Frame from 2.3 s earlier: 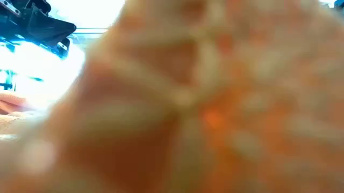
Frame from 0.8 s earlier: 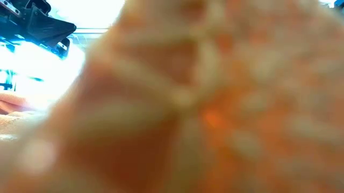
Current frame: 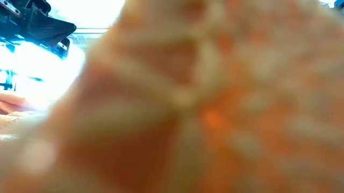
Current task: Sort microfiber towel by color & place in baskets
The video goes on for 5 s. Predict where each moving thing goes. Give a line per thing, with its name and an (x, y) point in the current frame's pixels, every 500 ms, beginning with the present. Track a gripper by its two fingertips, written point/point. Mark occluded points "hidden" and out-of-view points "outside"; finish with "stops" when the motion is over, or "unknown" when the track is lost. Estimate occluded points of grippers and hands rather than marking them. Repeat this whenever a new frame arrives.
robot's right gripper: (264, 63)/(264, 63) (264, 63)/(264, 63) (264, 63)/(264, 63) (269, 36)/(269, 36) (246, 22)/(246, 22) (199, 24)/(199, 24) (173, 50)/(175, 52) (165, 93)/(168, 93) (164, 110)/(167, 110) (169, 66)/(169, 66) outside

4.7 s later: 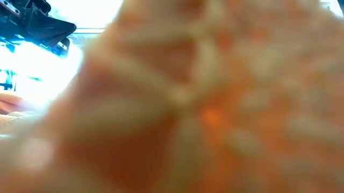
robot's left gripper: (76, 28)/(76, 28) (76, 28)/(76, 28) (76, 28)/(76, 28) (76, 28)/(76, 28) (76, 28)/(76, 28) (76, 28)/(76, 28) (76, 28)/(76, 28) (76, 28)/(76, 28) (76, 28)/(76, 28) (82, 20)/(82, 20) (102, 28)/(102, 28)
robot's right gripper: (172, 29)/(172, 29) outside outside outside (321, 45)/(321, 45) (320, 68)/(315, 70) (307, 26)/(304, 34) (296, 32)/(297, 38) (284, 33)/(288, 40) (287, 36)/(290, 40) (286, 34)/(286, 34)

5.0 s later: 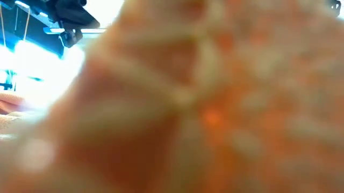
pink microfiber towel: (13, 103) (13, 103) (13, 103) (3, 105) (12, 100) (62, 34) (97, 5) hidden hidden hidden hidden
robot's left gripper: (101, 27)/(101, 27) (72, 54)/(72, 54) (48, 87)/(46, 86) (27, 116)/(20, 119) (38, 97)/(38, 97) (75, 17)/(75, 17) outside outside outside outside outside
robot's right gripper: (286, 35)/(286, 35) (288, 36)/(288, 36) (290, 34)/(290, 34) (283, 29)/(283, 29) (275, 28)/(275, 28) (272, 25)/(272, 25) (264, 13)/(264, 19) outside outside outside outside

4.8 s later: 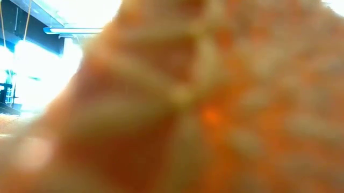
robot's right gripper: outside outside (276, 5)/(276, 5) (305, 50)/(305, 50) (311, 108)/(309, 108) (319, 97)/(308, 97) (293, 44)/(289, 48) (243, 7)/(243, 9) outside (206, 0)/(206, 3) outside

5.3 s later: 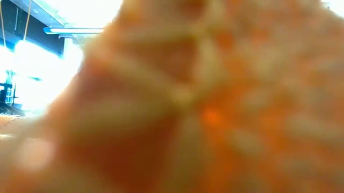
green microfiber towel: hidden hidden (29, 32) (110, 26) hidden hidden hidden hidden hidden hidden hidden

